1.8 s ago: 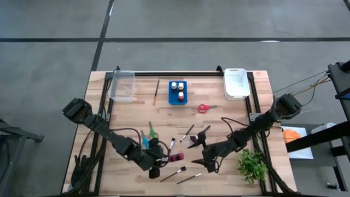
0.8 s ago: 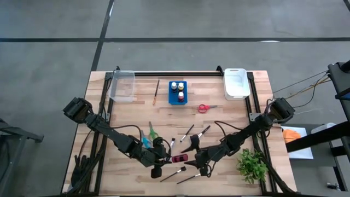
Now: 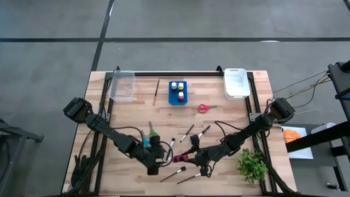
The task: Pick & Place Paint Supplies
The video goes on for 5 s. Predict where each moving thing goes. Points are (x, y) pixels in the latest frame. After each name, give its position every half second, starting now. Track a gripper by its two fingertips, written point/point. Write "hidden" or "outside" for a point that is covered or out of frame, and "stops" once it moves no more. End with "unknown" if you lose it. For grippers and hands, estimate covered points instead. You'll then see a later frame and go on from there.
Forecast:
pink paint bottle with white cap: (178, 159) (188, 161) (194, 160) (196, 161) (194, 159) (193, 157) (192, 159) (192, 159) (191, 159) (186, 137) (180, 115)
robot's left gripper: (166, 152)/(165, 162) (168, 154)/(168, 166) (180, 156)/(177, 170) (182, 152)/(180, 164) (183, 154)/(181, 164) (183, 155)/(183, 162) (184, 156)/(183, 161) (184, 157)/(184, 160) (184, 156)/(184, 160) (179, 134)/(180, 138) (175, 107)/(175, 112)
robot's right gripper: (183, 161)/(182, 156) (194, 163)/(193, 159) (200, 161)/(200, 158) (201, 164)/(201, 161) (200, 162)/(201, 158) (198, 161)/(199, 156) (197, 161)/(199, 157) (197, 162)/(198, 158) (197, 163)/(199, 156) (199, 163)/(202, 151) (199, 161)/(202, 149)

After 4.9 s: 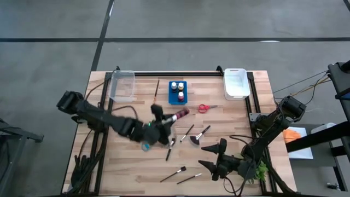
pink paint bottle with white cap: (180, 115) hidden hidden hidden (175, 97) (175, 96) hidden hidden hidden hidden hidden
robot's left gripper: (174, 113)/(175, 118) (169, 96)/(170, 101) (169, 94)/(170, 99) (169, 93)/(170, 97) stops

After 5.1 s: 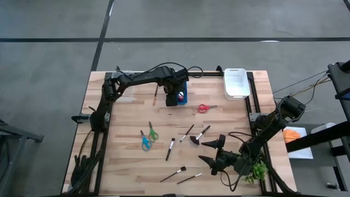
robot's left gripper: (172, 92)/(172, 97) (172, 90)/(172, 96) (169, 86)/(170, 91) (161, 96)/(162, 102) (153, 112)/(153, 118) (161, 135)/(159, 141) (167, 134)/(168, 140) (173, 135)/(175, 140) (170, 134)/(173, 138) (171, 136)/(174, 140) (173, 137)/(175, 140)

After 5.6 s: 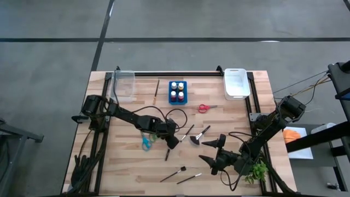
small flat black brush: (169, 149) (173, 147) (177, 145) (181, 144) (186, 143) (188, 143) (188, 143) (190, 142) (206, 124) (220, 108) (233, 86)
robot's left gripper: (173, 139)/(173, 139) (178, 141)/(178, 141) (184, 141)/(184, 141) (188, 141)/(188, 141) (190, 141)/(190, 141) (191, 141)/(191, 141) (191, 142)/(191, 142) (181, 137)/(180, 142) (171, 134)/(170, 138) (174, 117)/(175, 121) (173, 119)/(173, 123)
robot's right gripper: (199, 155)/(202, 143) (199, 155)/(202, 143) (197, 154)/(199, 141) (191, 152)/(192, 140) (187, 150)/(187, 141) (185, 149)/(184, 139) (184, 145)/(184, 144) (185, 145)/(185, 144) (200, 120)/(200, 119) (224, 90)/(224, 89) (236, 81)/(236, 80)

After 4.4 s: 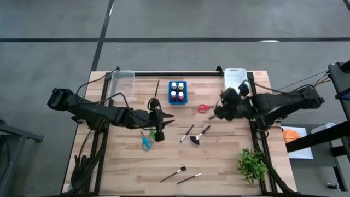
small flat black brush: (218, 113) (230, 91) (234, 86) (236, 85) (235, 85) (233, 88) hidden (230, 90) stops
robot's left gripper: (174, 116)/(175, 120) (173, 119)/(173, 123) (172, 123)/(172, 127) (162, 141)/(160, 145) (160, 144)/(159, 148) (160, 144)/(159, 148) (161, 150)/(159, 154) (154, 164)/(151, 167) stops
robot's right gripper: (221, 95)/(222, 94) (236, 80)/(237, 80) (237, 81)/(237, 81) (239, 80)/(240, 80) (235, 82)/(238, 80) (232, 82)/(239, 78) (213, 92)/(218, 87) (201, 129)/(200, 121) (196, 142)/(194, 134) (193, 144)/(191, 137) (192, 141)/(192, 139)

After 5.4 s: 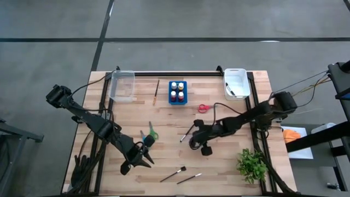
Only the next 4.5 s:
black fan brush: (199, 136) (213, 121) hidden hidden (236, 88) (236, 88) hidden (235, 87) stops
robot's right gripper: (191, 141)/(191, 141) (206, 107)/(206, 107) (226, 81)/(226, 81) (230, 74)/(230, 74) (233, 75)/(233, 75) (232, 76)/(234, 74) (221, 81)/(226, 77) (205, 120)/(207, 114) (211, 156)/(209, 148) (207, 166)/(205, 158)

